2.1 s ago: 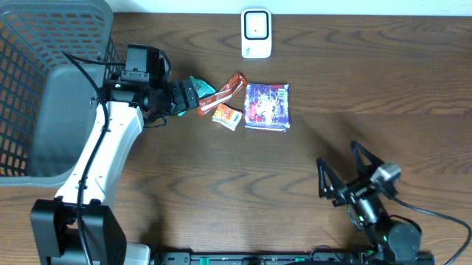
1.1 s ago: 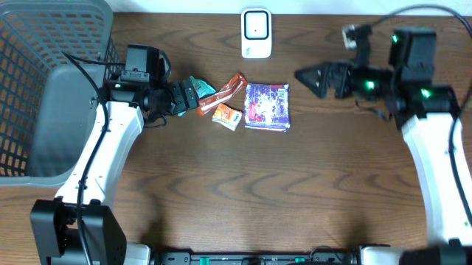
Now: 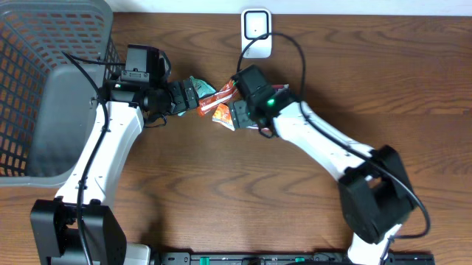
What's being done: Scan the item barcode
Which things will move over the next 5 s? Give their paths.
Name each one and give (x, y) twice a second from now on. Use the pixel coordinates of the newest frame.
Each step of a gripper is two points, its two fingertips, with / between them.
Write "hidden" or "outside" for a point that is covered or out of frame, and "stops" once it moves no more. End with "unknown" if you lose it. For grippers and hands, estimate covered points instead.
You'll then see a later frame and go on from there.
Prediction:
purple and red packet: (267, 107) (285, 103) (299, 100) (299, 100) (296, 100) (296, 94) (313, 106) (324, 108) (335, 111) (311, 75) (282, 33)
robot's right gripper: (236, 114)/(262, 107) (265, 117)/(286, 111) (269, 97)/(293, 88) (271, 115)/(290, 104) (288, 108)/(288, 108) (291, 67)/(291, 67) (327, 97)/(336, 107) (341, 93)/(370, 103) (332, 110)/(359, 111) (329, 110)/(329, 110) (296, 35)/(296, 35)

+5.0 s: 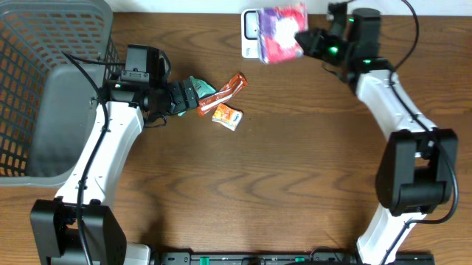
purple and red packet: (282, 33) (289, 40) (297, 50) (297, 52) (297, 52) (321, 59) (379, 75) (426, 88) (426, 84) stops
robot's right gripper: (296, 35)/(296, 35) (281, 22)/(281, 22) (381, 23)/(381, 24) (319, 28)/(338, 44) (303, 48)/(320, 66) (316, 60)/(317, 60) (420, 69)/(420, 70) (441, 63)/(448, 88) (409, 19)/(423, 38) (253, 73)/(273, 74) (229, 108)/(239, 107)

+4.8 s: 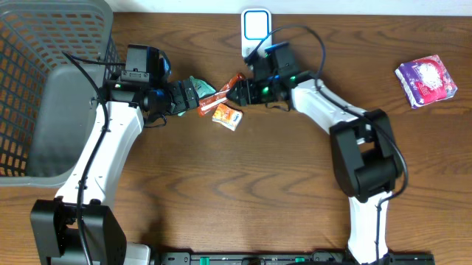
small orange packet: (227, 117) (228, 119) (240, 121) (251, 123) (257, 119) (264, 113) (271, 106) (290, 117) (305, 126) (303, 126) (296, 101)
robot's right gripper: (227, 97)/(243, 95) (238, 119)/(240, 119) (274, 109)/(276, 109) (248, 110)/(260, 107) (244, 124)/(256, 119) (255, 123)/(258, 122) (269, 106)/(271, 106) (299, 121)/(309, 130) (300, 115)/(319, 119) (305, 125)/(316, 127) (301, 104)/(301, 104)

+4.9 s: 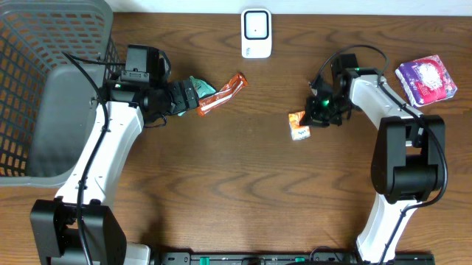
purple and red packet: (426, 82) (426, 82) (426, 82) (428, 82) (434, 82) (440, 82) stops
small orange packet: (299, 126) (280, 49) (254, 18) hidden hidden (397, 86) stops
robot's left gripper: (164, 107)/(197, 96) (164, 107)/(197, 96) (164, 107)/(197, 96) (165, 107)/(197, 96) (164, 107)/(197, 96) (164, 107)/(197, 96) (164, 107)/(197, 96) (178, 102)/(209, 95) (200, 88)/(230, 99) (201, 66)/(228, 82) (213, 93)/(236, 108)
robot's right gripper: (302, 123)/(302, 123) (288, 31)/(288, 31) (267, 33)/(267, 33) (367, 26)/(367, 26) (397, 78)/(397, 78) (404, 81)/(427, 87) (389, 36)/(425, 48) (365, 52)/(395, 66) stops

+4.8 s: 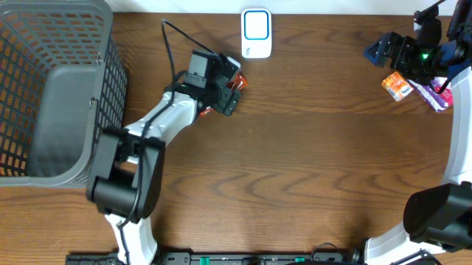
red snack bar: (223, 96) (229, 109) (229, 109) (229, 110) (225, 108) (221, 103) (223, 110) (223, 110) (223, 110) (224, 110) (228, 110)
robot's left gripper: (214, 83)/(237, 99) (225, 102)/(243, 113) (214, 103)/(237, 111) (221, 115)/(241, 121) (221, 116)/(222, 117) (205, 104)/(206, 105) (238, 127)/(246, 134) (221, 103)/(243, 112) (200, 109)/(228, 112) (207, 125)/(231, 127) (216, 129)/(218, 129)

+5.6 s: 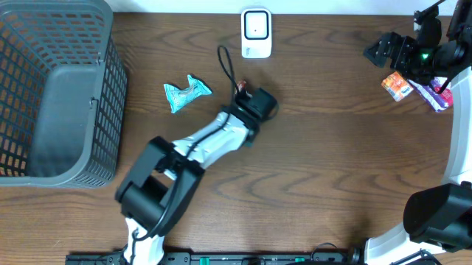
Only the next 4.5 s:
red snack bar: (241, 107) (249, 121) (252, 122) (254, 122) (254, 122) (254, 122) (255, 116) (258, 100) (260, 85) (268, 23)
robot's left gripper: (228, 127)/(231, 128) (242, 134)/(251, 139) (244, 135)/(259, 142) (163, 106)/(195, 105) (137, 118)/(174, 108) stops
robot's right gripper: (365, 52)/(395, 66) (365, 52)/(395, 66) (365, 52)/(395, 66) (365, 52)/(395, 65) (362, 45)/(385, 68) (282, 81)/(311, 89) (245, 110)/(268, 120) (246, 125)/(251, 128) (259, 79)/(259, 79) (265, 19)/(265, 19)

